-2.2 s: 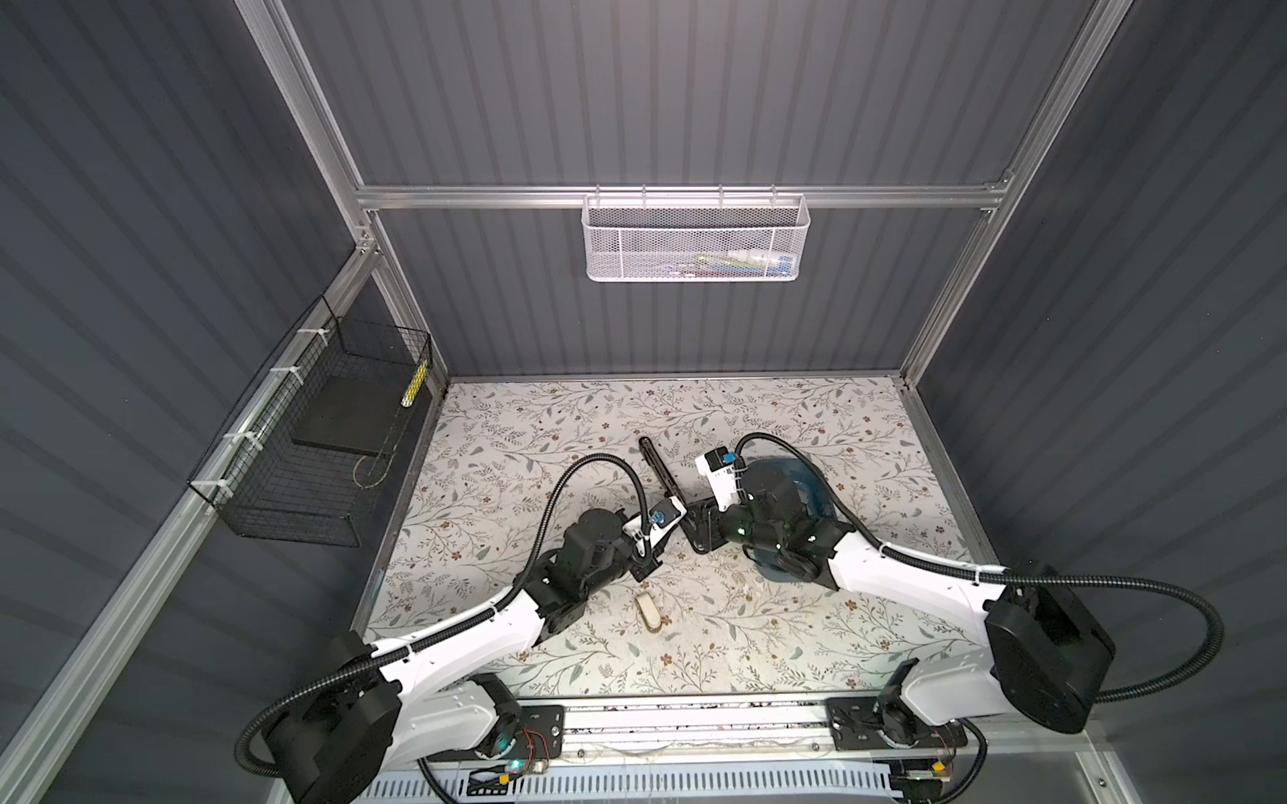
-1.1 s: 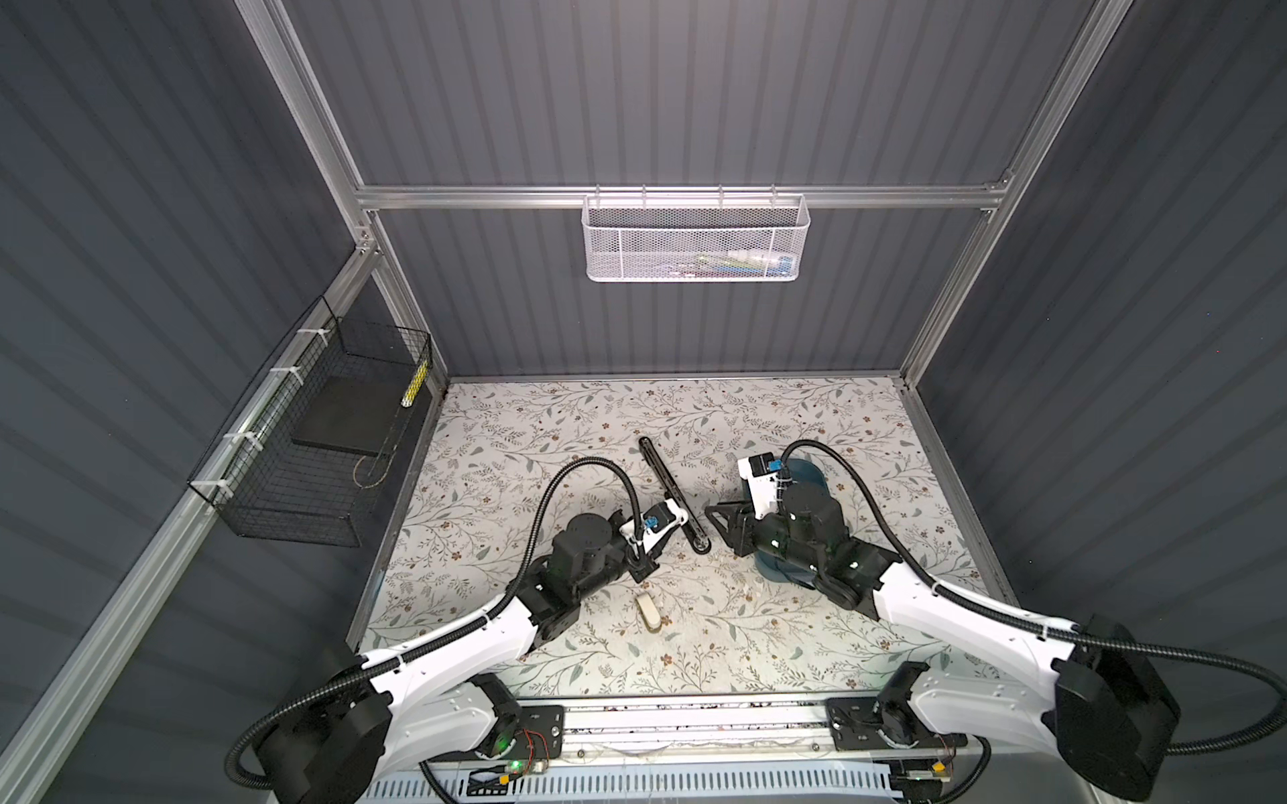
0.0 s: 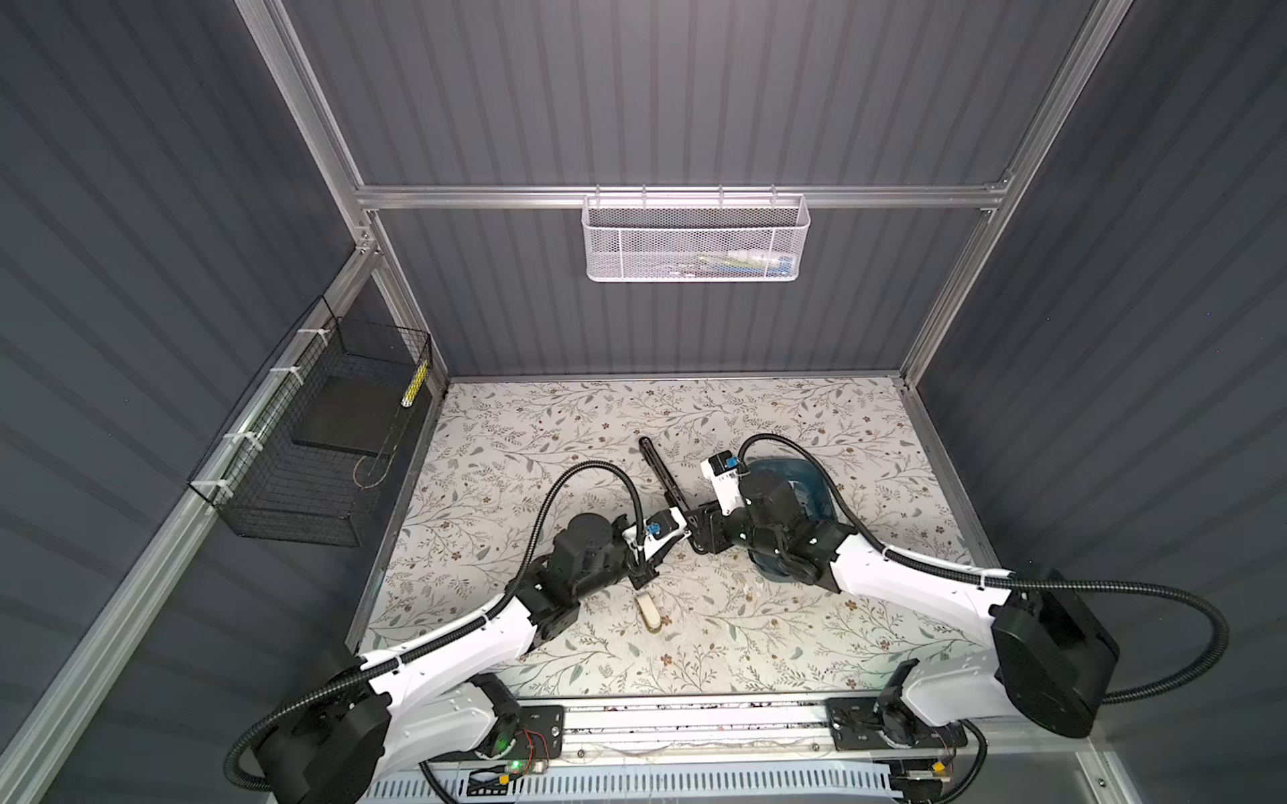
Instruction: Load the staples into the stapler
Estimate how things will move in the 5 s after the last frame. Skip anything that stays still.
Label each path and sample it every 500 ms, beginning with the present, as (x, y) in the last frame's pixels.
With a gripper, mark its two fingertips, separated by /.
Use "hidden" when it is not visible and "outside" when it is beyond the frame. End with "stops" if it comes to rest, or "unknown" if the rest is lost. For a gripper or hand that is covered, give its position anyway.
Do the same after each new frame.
small pink stapler: (684, 529) (679, 532) (678, 529) (674, 535) (690, 553) (699, 560) (700, 562) (700, 563) (703, 561) (688, 553) (678, 547)
robot's left gripper: (675, 524)/(682, 536) (673, 518)/(680, 530) (673, 516)/(681, 529) (669, 519)/(677, 531) (690, 542)/(695, 555) (704, 546)/(707, 561) (708, 554)/(710, 569) (711, 557)/(713, 572) (698, 531)/(707, 568) (588, 481)/(642, 503) (538, 492)/(597, 490)
robot's right gripper: (680, 518)/(697, 510) (678, 531)/(695, 522) (678, 531)/(692, 523) (712, 547)/(727, 531) (688, 575)/(701, 545) (683, 581)/(694, 549) (689, 578)/(700, 544) (685, 589)/(691, 561) (683, 580)/(685, 566) (673, 555)/(678, 545) (667, 545)/(675, 538)

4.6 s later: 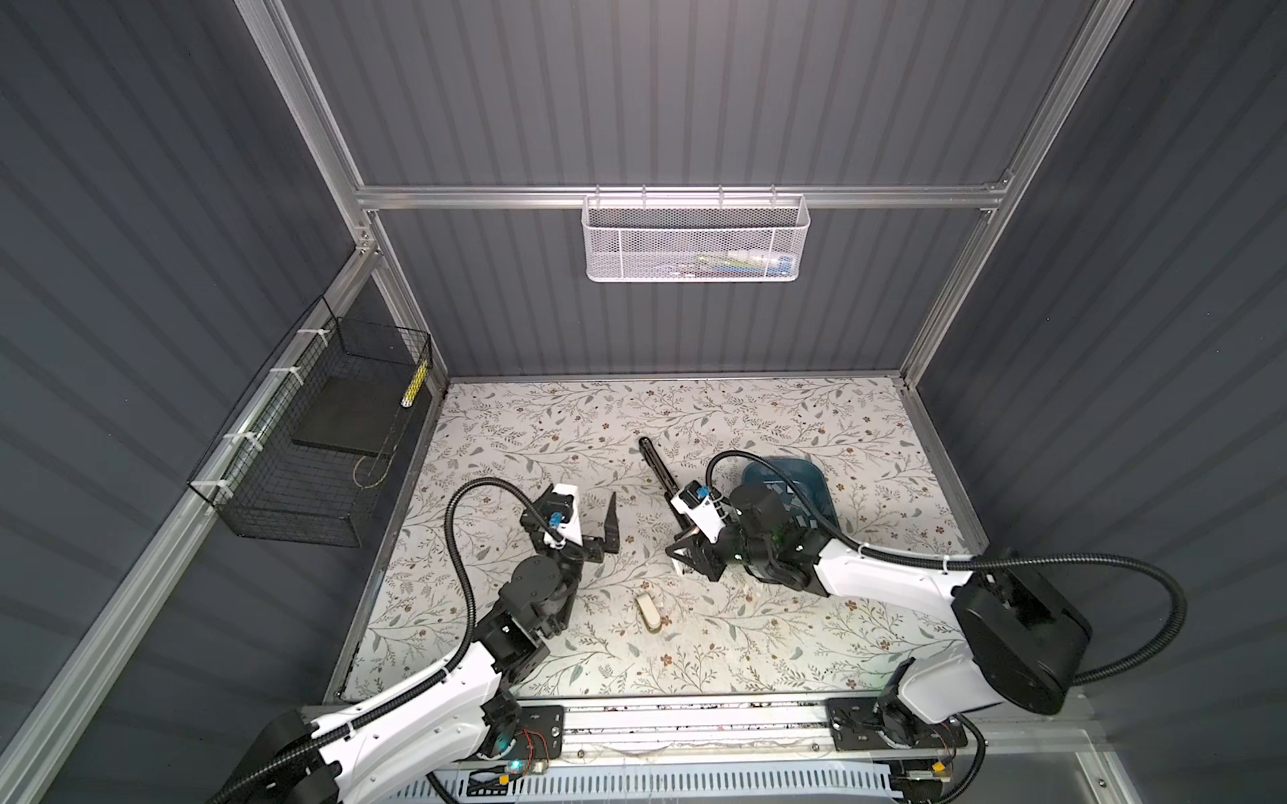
robot's left gripper: (556, 486)/(614, 495) (538, 492)/(597, 490) (539, 491)/(597, 490) (542, 488)/(601, 488) (551, 488)/(609, 492) (612, 448)/(666, 471) (642, 432)/(682, 481) (670, 557)/(660, 598) (660, 614)/(643, 637) (654, 611)/(635, 632) (657, 605)/(640, 625)
robot's right gripper: (668, 551)/(674, 542) (663, 543)/(672, 536) (660, 539)/(669, 532) (655, 543)/(672, 530) (660, 541)/(683, 524) (693, 531)/(727, 508) (709, 529)/(748, 507) (726, 523)/(766, 506) stops

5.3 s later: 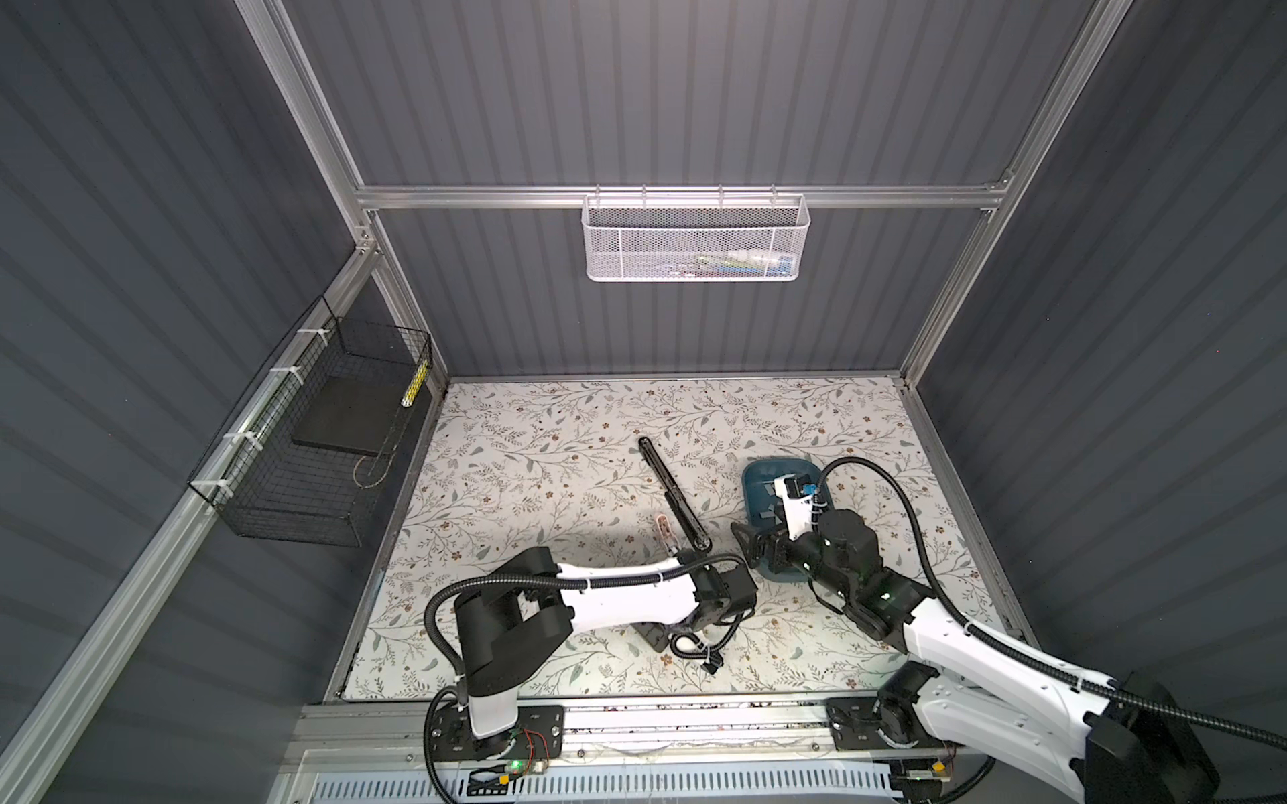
robot's left gripper: (656, 605)/(640, 623) (652, 612)/(644, 621) (669, 567)/(661, 578) (657, 513)/(656, 527) (650, 533)/(650, 548) (649, 528)/(650, 543) (641, 520)/(642, 534) (636, 515)/(638, 528) (634, 511)/(636, 524) (637, 513)/(640, 526) (657, 513)/(661, 528)
robot's right gripper: (733, 525)/(773, 509) (735, 525)/(776, 509) (752, 520)/(795, 510) (730, 516)/(764, 508) (674, 523)/(691, 515) (660, 520)/(671, 511) (646, 514)/(658, 507) (646, 514)/(657, 508) (644, 506)/(648, 504) (653, 503)/(655, 502) (668, 498)/(675, 496)

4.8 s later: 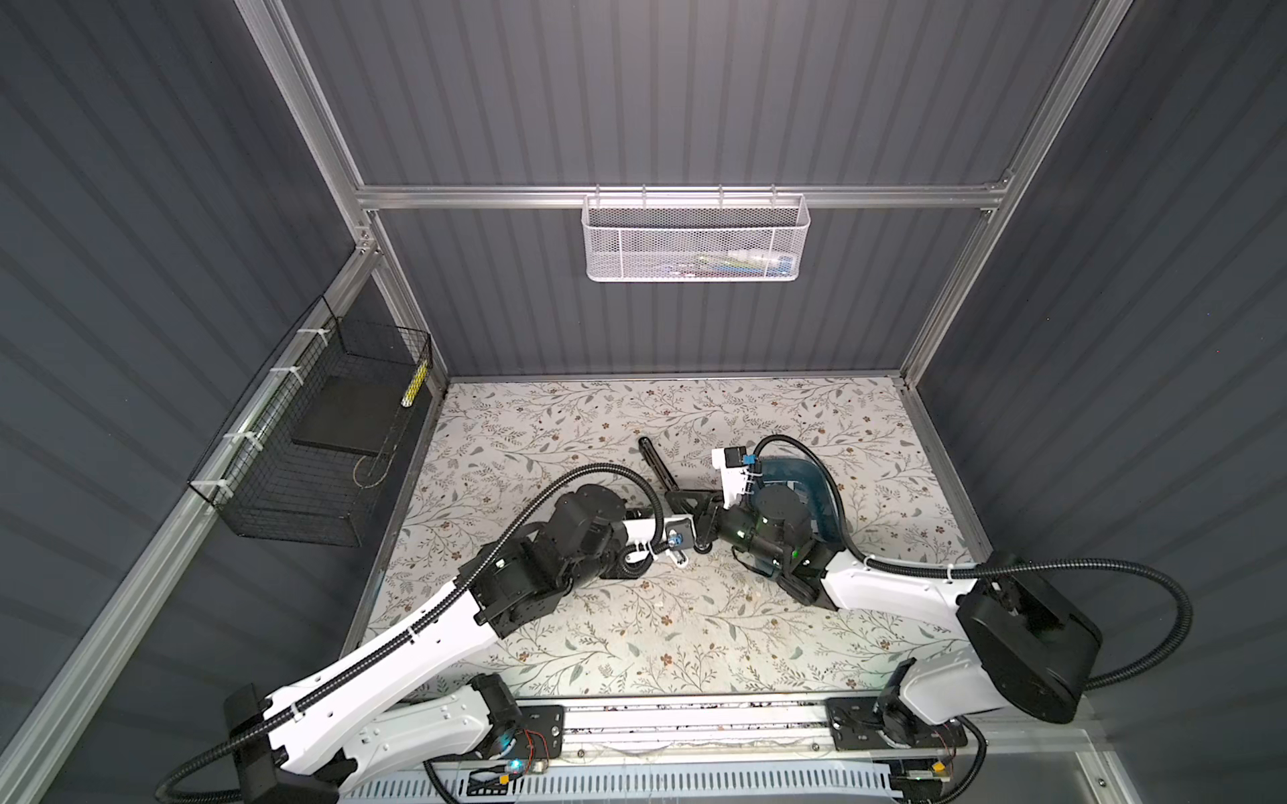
small beige stapler: hidden (692, 511) (690, 517) (688, 528) (681, 533) (676, 538) (683, 550) (696, 566) (706, 579) stops
robot's left gripper: (650, 512)/(654, 526) (671, 503)/(677, 517) (673, 519)/(681, 530) (672, 522)/(679, 534) (668, 525)/(675, 537) (669, 533)/(675, 546) (675, 541)/(681, 555) (690, 562)/(693, 577) (701, 573)/(701, 589) stops
robot's right gripper: (666, 497)/(672, 495) (680, 505)/(692, 502) (717, 502)/(737, 496) (711, 519)/(728, 508) (689, 531)/(704, 516) (686, 531)/(703, 516) (714, 572)/(734, 540) (723, 596)/(739, 556) (713, 604)/(725, 563) (703, 601)/(711, 571) (699, 597)/(703, 576)

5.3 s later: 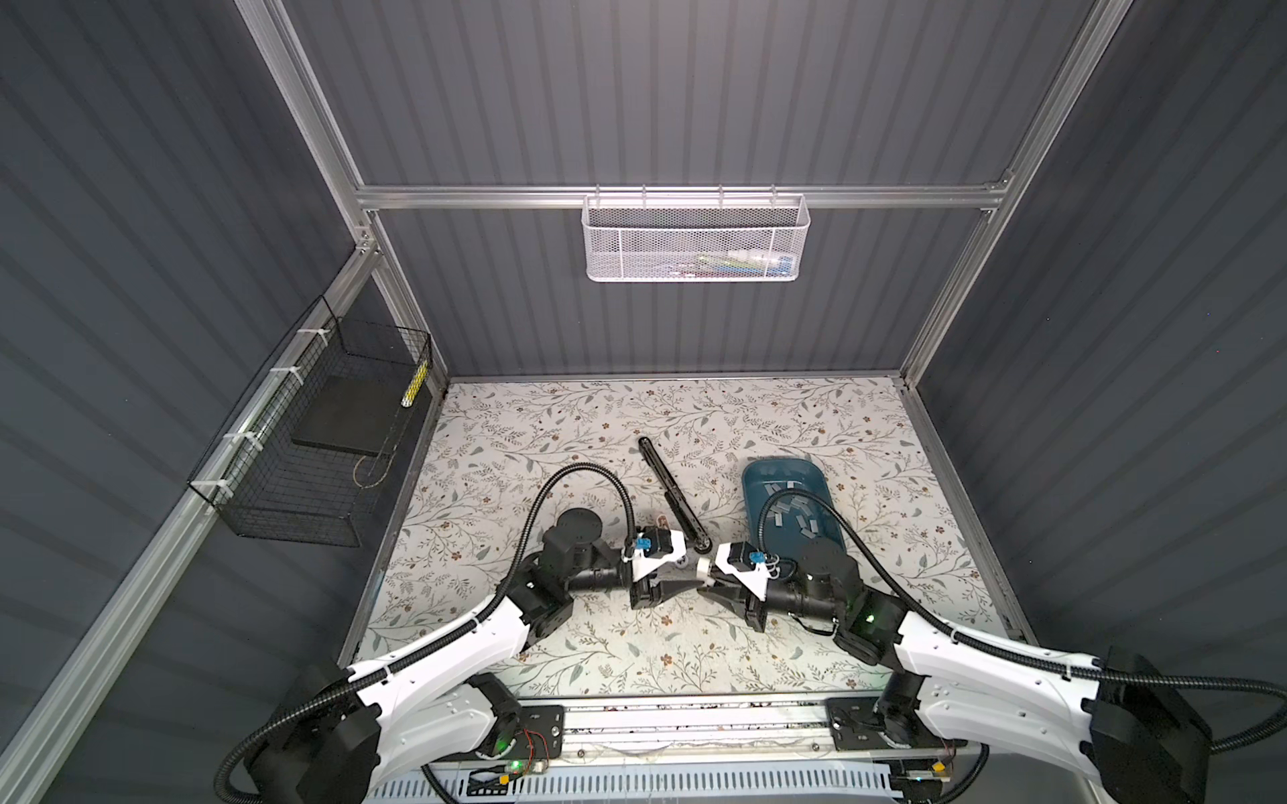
small beige stapler: (706, 569) (710, 537) (720, 513) (670, 503) (660, 539) hidden hidden hidden hidden (656, 583) (656, 583)
robot's left gripper: (696, 545)/(702, 583) (637, 494)/(678, 535) (589, 486)/(641, 506) (552, 492)/(608, 490) (534, 498)/(590, 488) (536, 494)/(592, 485) (536, 494)/(593, 485) (538, 495)/(594, 487) (539, 496)/(595, 488) (542, 496)/(598, 489) (552, 505)/(605, 494)
robot's right gripper: (699, 589)/(703, 573) (703, 553)/(711, 541) (708, 527)/(719, 519) (666, 523)/(678, 517) (654, 553)/(666, 546) (644, 578)/(656, 573) (645, 577)/(658, 573) (645, 581)/(657, 576) (644, 583)/(670, 574) (653, 559)/(701, 544) (713, 532)/(765, 522)

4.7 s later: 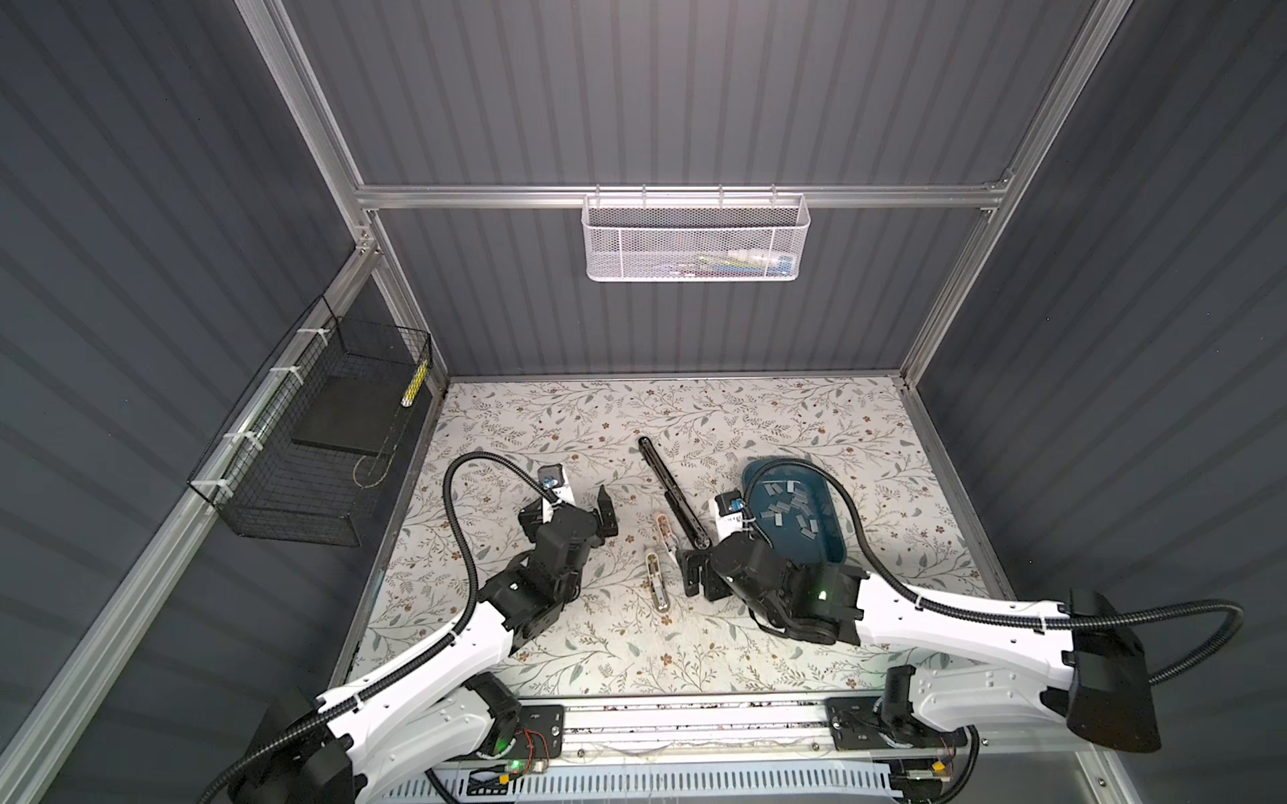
teal tray of staples: (792, 519) (792, 519) (792, 519) (794, 524) (787, 549) (778, 567) stops
robot's left gripper: (547, 497)/(602, 489) (552, 511)/(604, 502) (554, 516)/(607, 508) stops
robot's right gripper: (678, 553)/(728, 539) (761, 509)/(791, 510) (782, 527)/(793, 528) (774, 559)/(785, 561) (757, 593)/(768, 594) (740, 599)/(757, 600) (757, 528)/(777, 530) (747, 518)/(763, 518) stops

